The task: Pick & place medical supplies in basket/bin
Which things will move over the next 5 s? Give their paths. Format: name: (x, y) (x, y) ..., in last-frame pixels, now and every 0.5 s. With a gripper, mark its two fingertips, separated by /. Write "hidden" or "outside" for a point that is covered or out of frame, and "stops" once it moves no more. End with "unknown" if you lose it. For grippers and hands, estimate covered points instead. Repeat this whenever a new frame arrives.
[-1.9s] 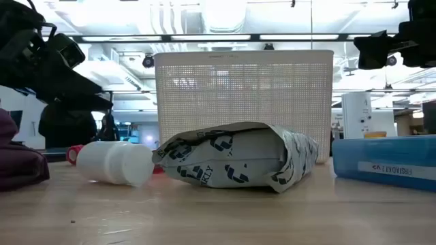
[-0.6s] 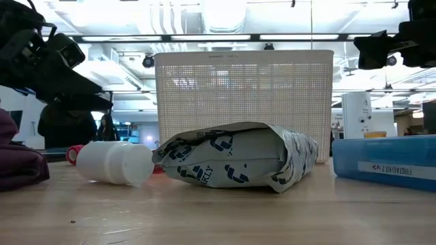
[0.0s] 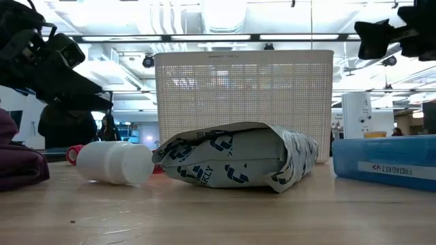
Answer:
red bandage roll with white core: (82, 154) (82, 154) (82, 154) (82, 154) (82, 154) (82, 154) (82, 154) (81, 154) (113, 104) (162, 56) (200, 42)
robot's left gripper: (109, 112)/(99, 101) (125, 50)/(120, 25) (133, 4)/outside (88, 64)/(100, 63) (82, 115)/(99, 111) (86, 141)/(101, 139) (88, 146)/(104, 147) (82, 153)/(96, 156) (97, 144)/(103, 144) (160, 18)/(164, 11) (205, 48)/(215, 39)
robot's right gripper: (400, 7)/(357, 23) outside outside/(350, 2) outside/(347, 8) outside/(344, 14) outside/(342, 20) stops

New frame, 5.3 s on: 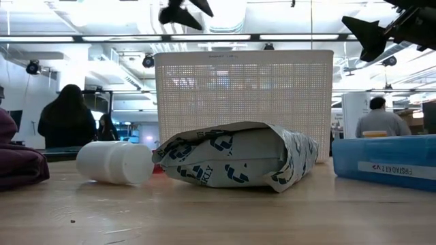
yellow-orange bandage roll: (375, 144) (375, 144) (375, 144) (375, 144) (375, 144) (375, 144) (375, 144) (375, 144) (375, 144) (378, 144) (352, 120)
robot's left gripper: (198, 27)/(208, 17) outside outside outside outside outside outside outside stops
robot's right gripper: outside/(342, 18) outside outside/(346, 9) (346, 43)/(364, 50) (387, 95)/(419, 98) (360, 102)/(388, 104) (356, 118)/(382, 117) (357, 133)/(390, 130) (354, 140)/(389, 139) (368, 147)/(391, 144) (368, 146)/(386, 145)

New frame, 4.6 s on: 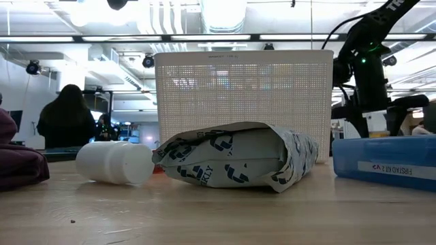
yellow-orange bandage roll: (379, 144) (345, 114) (311, 83) (277, 52) hidden hidden hidden hidden hidden hidden hidden
robot's left gripper: outside outside outside outside outside (135, 36)/(144, 15) (116, 71)/(136, 50) (137, 115)/(168, 108) (134, 136)/(168, 131) (123, 165)/(158, 158) (116, 158)/(148, 154)
robot's right gripper: (369, 146)/(390, 144) (364, 142)/(381, 141) (330, 74)/(343, 79) (266, 54)/(276, 63) (241, 77)/(257, 85) (264, 35)/(285, 42) (303, 34)/(326, 38) (314, 28)/(334, 32) (326, 18)/(345, 23) (333, 24)/(352, 29) (322, 28)/(342, 34)

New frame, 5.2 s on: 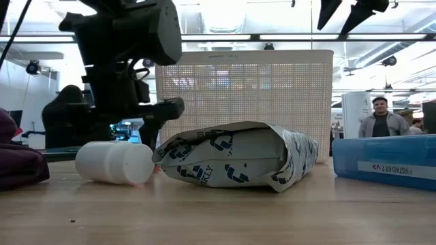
bright red bandage roll: (132, 163) (126, 144) (112, 97) (181, 7) hidden hidden hidden hidden hidden hidden hidden
white pill bottle: (114, 163) (114, 163) (114, 163) (114, 163) (114, 163) (114, 163) (114, 163) (114, 162) (149, 81) (183, 1) hidden
robot's left gripper: (119, 164)/(150, 160) (122, 164)/(142, 162) (100, 101)/(118, 93) (175, 20)/(185, 10) (186, 36)/(202, 25) outside (131, 99)/(92, 88) (130, 152)/(96, 158) (122, 139)/(107, 141) (187, 4)/(188, 3) (201, 36)/(211, 31)
robot's right gripper: (319, 30)/(339, 36) (318, 32)/(338, 37) (317, 31)/(337, 37) (311, 28)/(330, 35) (310, 24)/(329, 34) (310, 24)/(327, 33) (309, 23)/(327, 34) stops

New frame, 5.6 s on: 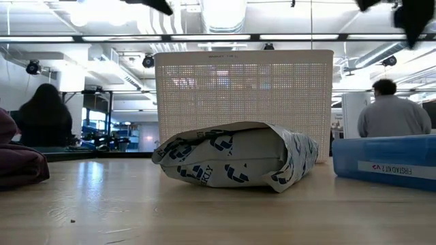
pink bandage roll: hidden hidden hidden hidden hidden hidden hidden hidden (303, 1) (279, 40) hidden
robot's left gripper: (167, 13)/outside (151, 50)/(157, 35) (113, 79)/(112, 74) (92, 80)/(92, 70) (96, 77)/(97, 68) (97, 83)/(99, 77) (97, 83)/(99, 76) (101, 81)/(104, 72) (108, 76)/(112, 65) (121, 64)/(128, 46) (135, 40)/(141, 13)
robot's right gripper: (413, 30)/(415, 50) outside outside outside outside outside outside outside outside (263, 43)/(268, 46) (239, 28)/(253, 44)

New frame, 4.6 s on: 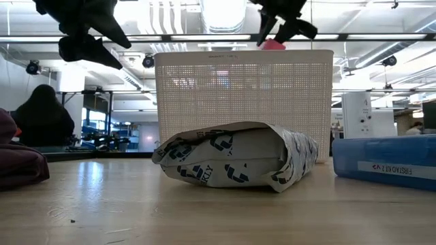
blue first aid kit box: (394, 163) (394, 163) (394, 163) (394, 163) (394, 163) (392, 163) (385, 165) (376, 168) (368, 174) (361, 175) (355, 175)
white pouch with blue logos: (236, 157) (236, 157) (236, 157) (236, 157) (236, 157) (236, 157) (236, 157) (233, 156) (226, 156) (222, 156) (219, 155)
robot's left gripper: (120, 65)/(128, 46) (143, 26)/outside (167, 16)/outside (153, 41)/(160, 14) (129, 55)/(132, 24) (112, 75)/(118, 41) (132, 77)/(137, 53) (167, 84)/(171, 64) (156, 36)/(156, 35) (232, 122)/(232, 122) (245, 119)/(245, 119)
robot's right gripper: (258, 46)/(267, 51) (236, 23)/(247, 42) (244, 21)/(253, 32) (335, 31)/(343, 43) outside outside outside outside outside (381, 100)/(388, 140) (369, 80)/(373, 111)

